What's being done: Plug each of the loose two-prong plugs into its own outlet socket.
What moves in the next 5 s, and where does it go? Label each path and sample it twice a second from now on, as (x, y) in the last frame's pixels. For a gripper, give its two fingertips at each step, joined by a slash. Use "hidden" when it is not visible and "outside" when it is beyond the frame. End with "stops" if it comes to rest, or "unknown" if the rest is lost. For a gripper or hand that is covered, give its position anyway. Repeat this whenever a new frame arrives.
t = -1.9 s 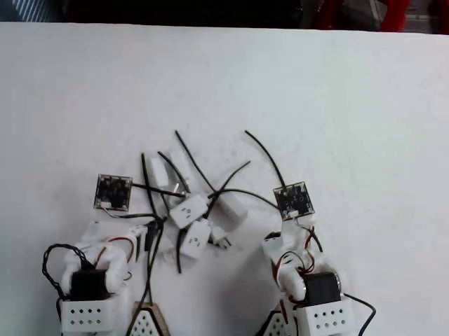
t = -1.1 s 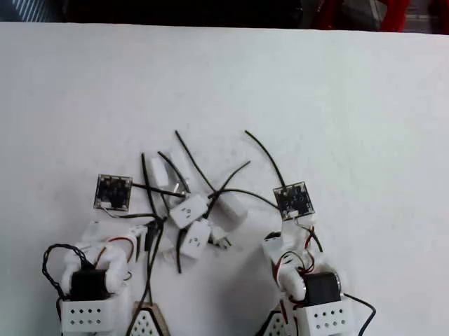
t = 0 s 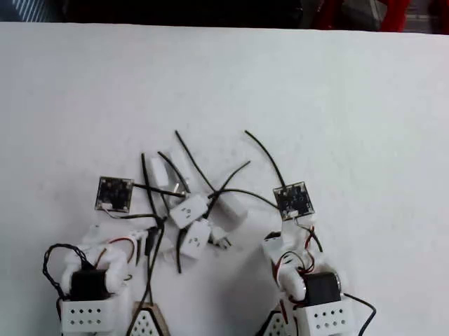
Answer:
left gripper: (118, 207)/(125, 208) (113, 206)/(120, 207) (109, 205)/(116, 206) (105, 204)/(112, 205) (105, 204)/(112, 205) (105, 204)/(112, 205) (105, 204)/(112, 205) (105, 204)/(112, 205) (105, 204)/(112, 205) (105, 204)/(112, 205) (104, 200)/(114, 200)
right gripper: (275, 232)/(282, 230) (278, 216)/(288, 214) (282, 200)/(294, 197) (283, 192)/(301, 188) (283, 209)/(305, 202) (289, 206)/(313, 201) (286, 214)/(308, 206) (286, 219)/(305, 208) (283, 219)/(300, 209) (283, 217)/(298, 208) (279, 216)/(295, 206)

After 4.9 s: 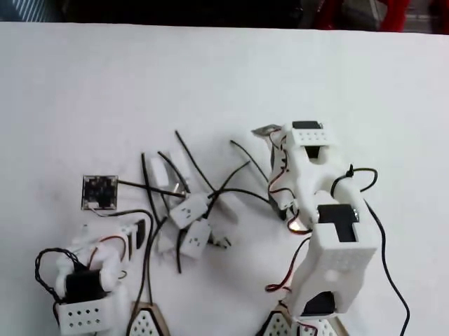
white two-prong plug with black cord: (288, 211) (279, 205) (270, 200) (233, 215) (195, 230) (255, 189) (274, 177) (282, 172) stops
white outlet socket with black cord: (189, 210) (189, 210) (189, 210) (189, 210) (189, 210) (189, 210) (189, 210) (189, 210) (191, 203) (196, 171) hidden
white outlet socket with black cord: (196, 238) (196, 238) (196, 238) (196, 238) (196, 238) (196, 238) (196, 238) (196, 238) (196, 236) (196, 227) (196, 222)
white outlet socket with black cord: (231, 207) (231, 207) (231, 207) (231, 207) (231, 207) (231, 207) (231, 207) (231, 207) (235, 206) (243, 200) (247, 197)
white two-prong plug with black cord: (219, 236) (219, 236) (219, 236) hidden hidden (219, 236) (219, 236) (219, 236) (215, 231) (212, 227) (212, 227)
white two-prong plug with black cord: (197, 197) (197, 197) (197, 197) hidden hidden (197, 197) hidden hidden hidden (217, 166) hidden
left gripper: (105, 204)/(112, 205) (99, 181)/(121, 180) (93, 158)/(130, 155) (136, 163)/(168, 184) (179, 168)/(205, 213) (160, 173)/(194, 187) (170, 186)/(199, 205) (177, 194)/(200, 214) (179, 190)/(199, 211) (186, 161)/(203, 180) (194, 143)/(210, 162)
right gripper: (281, 217)/(297, 208) (272, 210)/(287, 201) (262, 203)/(277, 193) (224, 218)/(237, 207) (186, 233)/(196, 221) (247, 189)/(260, 178) (266, 176)/(280, 167) (274, 171)/(288, 163) stops

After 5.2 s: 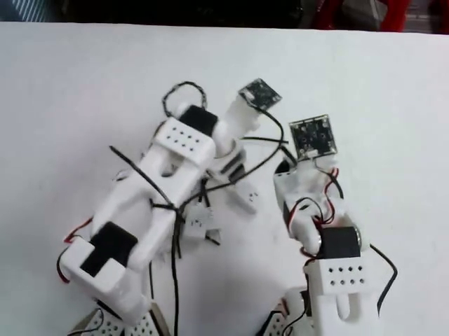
white two-prong plug with black cord: (287, 171) (294, 169) (297, 169) (303, 168) (315, 166) stops
white outlet socket with black cord: hidden (196, 151) (201, 152) (222, 157) (236, 167) (235, 168) (237, 169) (246, 158) (241, 160) (243, 153) (248, 150)
left gripper: (196, 142)/(213, 161) (190, 142)/(207, 161) (193, 142)/(209, 162) (215, 147)/(230, 166) (230, 156)/(245, 177) (230, 157)/(244, 178) (232, 158)/(245, 179) (239, 147)/(253, 168) (234, 149)/(248, 169) (236, 143)/(250, 163) (239, 141)/(256, 160)
right gripper: (279, 169)/(293, 162) (286, 167)/(300, 160) (288, 167)/(303, 160) (295, 165)/(310, 159) (307, 162)/(322, 158) stops

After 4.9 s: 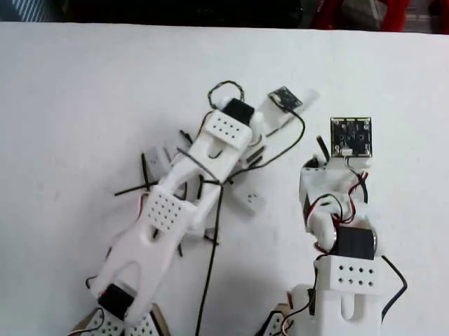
white outlet socket with black cord: (247, 148) (253, 161) (257, 154) (261, 150) (265, 145) (269, 142) stops
left gripper: (239, 139)/(255, 157) (242, 151)/(261, 171) (235, 135)/(256, 154) (241, 138)/(265, 150) (248, 141)/(275, 147) (253, 144)/(282, 145) (254, 145)/(280, 147) (254, 147)/(279, 152) (244, 145)/(268, 152) (229, 126)/(251, 139) (221, 136)/(225, 166)

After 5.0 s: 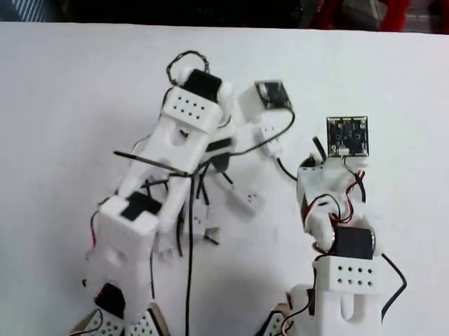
white outlet socket with black cord: (270, 141) (270, 141) (270, 141) (270, 141) (270, 141) (270, 141) (270, 141) (270, 141) (270, 141) (281, 140) (281, 140)
white outlet socket with black cord: (196, 220) (196, 220) (196, 220) (196, 220) (196, 220) (196, 220) (196, 220) (196, 220) (195, 213) (184, 184) hidden
white outlet socket with black cord: (248, 197) (248, 197) (248, 197) (247, 197) (246, 195) (250, 192) (251, 192) (251, 192) (258, 195) (268, 197) (268, 197)
white two-prong plug with black cord: (212, 227) (212, 227) (212, 227) (212, 227) (212, 227) (212, 227) (212, 227) (212, 227) (208, 218) hidden hidden
white two-prong plug with black cord: hidden hidden hidden hidden hidden (217, 164) (217, 164) (217, 164) (228, 160) (254, 155) (254, 155)
left gripper: (221, 136)/(225, 166) (233, 162)/(236, 190) (240, 172)/(245, 200) (237, 178)/(246, 203) (233, 176)/(239, 201) (214, 161)/(224, 186) (192, 171)/(209, 193) (187, 191)/(210, 216) (184, 202)/(207, 221) (175, 177)/(194, 192) (200, 176)/(217, 197)

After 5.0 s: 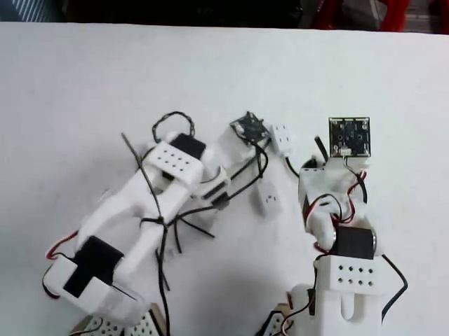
white two-prong plug with black cord: (316, 166) (316, 166) (316, 166) (316, 166) (316, 166) (316, 166) (316, 166) (316, 166) (316, 166) (316, 166) (294, 172)
white outlet socket with black cord: hidden hidden (194, 187) (218, 192) (226, 194) (215, 191) (214, 191) (228, 195) (237, 198) (234, 195) (230, 191)
left gripper: (200, 176)/(217, 197) (202, 190)/(219, 214) (192, 182)/(212, 210) (212, 184)/(228, 207) (217, 181)/(231, 202) (205, 172)/(220, 195) (205, 173)/(220, 197) (219, 185)/(234, 205) (225, 183)/(243, 205) (208, 165)/(228, 187) (171, 149)/(187, 172)
right gripper: (308, 162)/(323, 158) (308, 162)/(323, 158) (308, 162)/(323, 158) (308, 162)/(323, 158) (308, 162)/(323, 158) (308, 162)/(323, 158) (308, 162)/(323, 158) (308, 162)/(323, 158) (308, 162)/(323, 158) (308, 162)/(323, 158) (285, 169)/(300, 164)

